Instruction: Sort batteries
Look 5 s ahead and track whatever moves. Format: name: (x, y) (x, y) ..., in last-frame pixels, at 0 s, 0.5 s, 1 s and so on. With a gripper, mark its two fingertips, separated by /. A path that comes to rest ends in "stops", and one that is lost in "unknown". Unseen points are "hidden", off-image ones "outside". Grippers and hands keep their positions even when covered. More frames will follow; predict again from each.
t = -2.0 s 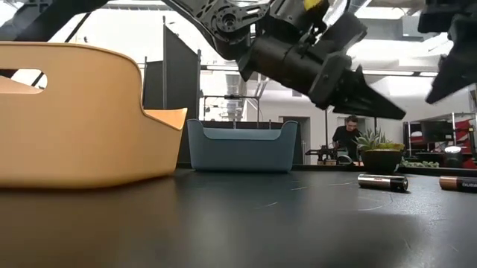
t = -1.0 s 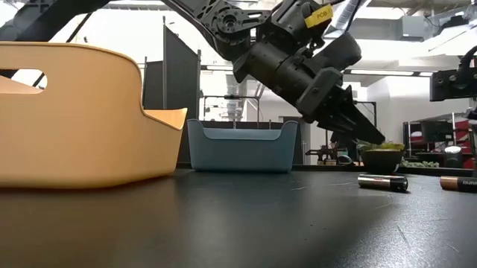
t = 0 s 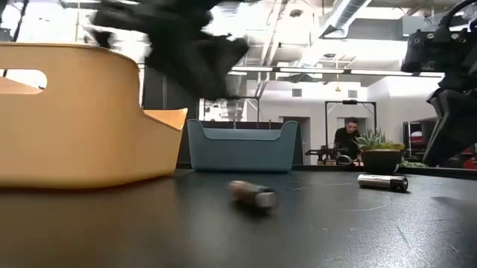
copper and black battery: (252, 195) (214, 197) (176, 199) (138, 200) (147, 200) (168, 198) (243, 144) (293, 55) (201, 50) hidden hidden
orange plastic bin: (76, 119) (79, 125) (82, 130) (85, 136) stops
left gripper: (212, 98)/(230, 97) (177, 136)/(204, 128) (143, 174)/(179, 159) (109, 211)/(154, 190) (121, 210)/(156, 195) (146, 207)/(171, 196) (219, 158)/(239, 147) (272, 70)/(288, 59) (186, 56)/(202, 50) (107, 117)/(121, 114) (90, 144)/(109, 140)
right gripper: (430, 167)/(423, 162) (420, 157)/(414, 152) (411, 148)/(404, 143) (401, 138)/(394, 133) (399, 138)/(392, 132) (394, 134)/(388, 130) (390, 133)/(384, 128) (386, 131)/(380, 127) (379, 130)/(374, 125) (365, 146)/(360, 141) (376, 168)/(368, 162)

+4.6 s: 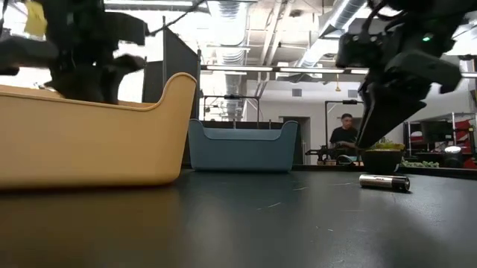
silver and black battery: (385, 182) (385, 182) (383, 182) (373, 181) (317, 142) (278, 103) hidden hidden hidden hidden hidden
blue plastic bin: (242, 148) (242, 148) (242, 148) (242, 148) (242, 148) (242, 148) (242, 148) (242, 148) (243, 146) (263, 144) (291, 138)
left gripper: (93, 132)/(107, 130) (89, 147)/(109, 143) (89, 145)/(113, 142) (103, 83)/(121, 85) (105, 61)/(121, 65) (112, 65)/(119, 65) (113, 70)/(117, 68) stops
right gripper: (362, 150)/(356, 145) (380, 173)/(371, 166) (390, 191)/(381, 182) (372, 187)/(370, 181) (317, 147)/(316, 142) (276, 106)/(274, 102) (275, 102)/(272, 98) (290, 118)/(283, 114) (293, 138)/(288, 133) (303, 143)/(300, 136) (339, 128)/(335, 121)

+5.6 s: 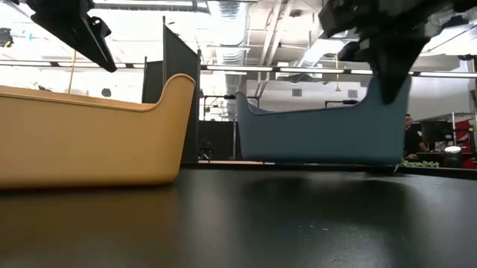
orange plastic bin: (83, 136) (83, 136) (83, 136) (83, 136) (83, 136) (85, 123) (100, 112) (118, 104) (125, 100) stops
blue plastic bin: (325, 130) (341, 136) (338, 141) (338, 141) (338, 141) (338, 141) (338, 141) (338, 141) (338, 140) (343, 133) (346, 127)
left gripper: (112, 72)/(116, 70) (110, 72)/(114, 70) (113, 64)/(117, 62) outside outside outside outside (78, 115)/(88, 114) (78, 115)/(88, 114) (80, 114)/(91, 113) (80, 92)/(91, 91)
right gripper: (388, 104)/(383, 98) (412, 103)/(404, 97) (422, 91)/(392, 88) (402, 63)/(384, 60) (383, 36)/(376, 32) (383, 27)/(378, 23) (386, 59)/(381, 55) (388, 99)/(383, 96) (388, 125)/(382, 122) (407, 118)/(401, 115) (418, 110)/(412, 107)

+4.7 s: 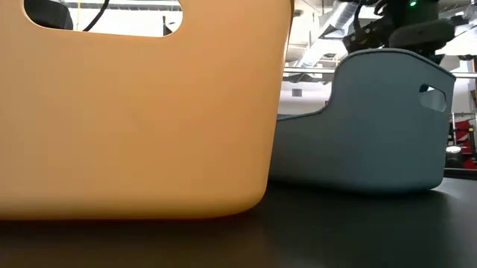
orange plastic bin: (125, 100) (125, 100) (125, 100) (125, 101) (126, 101) (127, 101) (133, 101) (139, 102) (141, 102) (145, 106) (148, 112)
blue plastic bin: (346, 130) (346, 126) (346, 123) (346, 121) (346, 121) (346, 121) (346, 121) (346, 121) (344, 121) stops
left gripper: (81, 113)/(92, 112) (80, 79)/(90, 77) (80, 44)/(87, 42) (80, 23)/(85, 21) outside outside outside (99, 8)/(105, 6) outside (81, 18)/(88, 15) (86, 43)/(94, 39)
right gripper: (414, 113)/(408, 110) (420, 109)/(414, 106) (425, 104)/(419, 101) (429, 101)/(423, 98) (429, 101)/(423, 98) (429, 101)/(423, 98) (429, 101)/(423, 98) (430, 101)/(424, 98) (426, 102)/(421, 99) (423, 102)/(417, 99) (422, 103)/(416, 100)

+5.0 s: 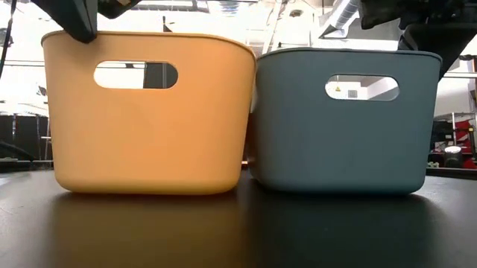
left gripper: (86, 43)/(94, 39) (90, 48)/(98, 43) (97, 47)/(105, 43) (110, 30)/(114, 27) outside (146, 27)/(150, 26) (137, 60)/(140, 59) (123, 85)/(126, 82) (106, 83)/(109, 80) (94, 79)/(97, 76) (94, 79)/(97, 76)
right gripper: (422, 103)/(416, 100) (422, 103)/(416, 100) (424, 103)/(418, 100) (426, 93)/(421, 90) (414, 56)/(409, 51) outside (363, 41)/(361, 38) (394, 53)/(391, 50) (406, 60)/(404, 57) stops

